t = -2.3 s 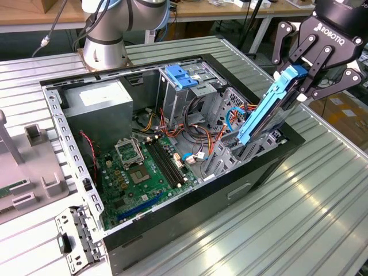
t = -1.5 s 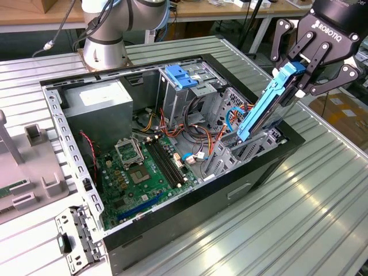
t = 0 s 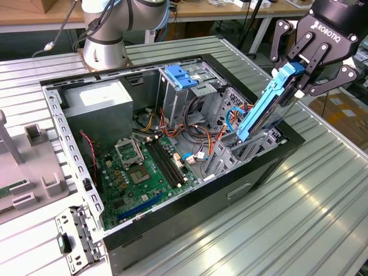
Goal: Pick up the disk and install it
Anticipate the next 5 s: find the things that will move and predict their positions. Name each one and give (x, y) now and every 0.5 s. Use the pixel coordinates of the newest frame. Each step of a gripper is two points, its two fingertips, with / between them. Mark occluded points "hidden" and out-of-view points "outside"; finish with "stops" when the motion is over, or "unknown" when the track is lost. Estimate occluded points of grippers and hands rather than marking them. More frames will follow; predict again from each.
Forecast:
hard disk in blue caddy: (277, 98) (273, 97) (270, 98) (267, 101) (265, 103) (262, 105) (260, 108) (258, 110) (256, 112) (255, 115) (251, 121)
gripper: (273, 92)/(284, 103) (269, 90)/(281, 102) (267, 92)/(278, 103) (264, 94)/(274, 105) (262, 96)/(272, 107) (259, 98)/(268, 109) (256, 101)/(266, 112) (255, 103)/(264, 114) (253, 106)/(263, 117) (252, 110)/(260, 120) (250, 111)/(259, 122)

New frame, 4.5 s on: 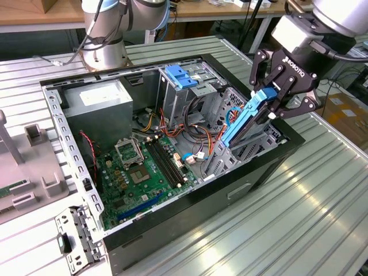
hard disk in blue caddy: (255, 115) (251, 121) (247, 128) (243, 134) (239, 140) (234, 148) (232, 153) stops
gripper: (252, 110)/(260, 120) (250, 111)/(259, 122) (249, 113)/(258, 124) (249, 113)/(257, 124) (248, 113)/(257, 124) (247, 112)/(259, 125) (249, 114)/(256, 123) (252, 118)/(253, 119) stops

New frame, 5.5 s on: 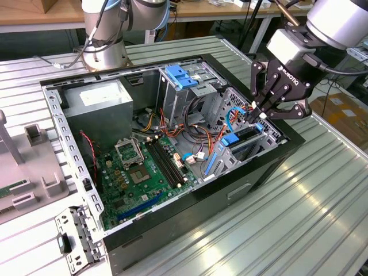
gripper: (252, 120)/(252, 120) (254, 119)/(254, 119) (256, 118)/(256, 119) (260, 117)/(260, 117) (261, 117)/(261, 117) (261, 117)/(261, 117) (261, 117)/(261, 117) (262, 116)/(262, 116) stops

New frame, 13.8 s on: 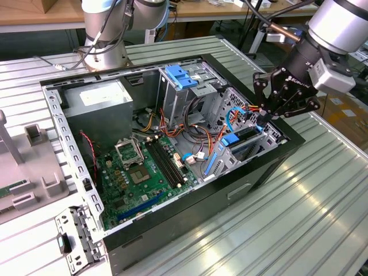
gripper: (261, 122)/(261, 122) (261, 122)/(261, 123) (261, 123)/(261, 123) (261, 123)/(261, 123) (261, 123)/(261, 123) (258, 123)/(264, 124) (255, 122)/(267, 125) (256, 121)/(268, 124) (258, 120)/(270, 123) (261, 118)/(272, 121) (262, 117)/(274, 120)

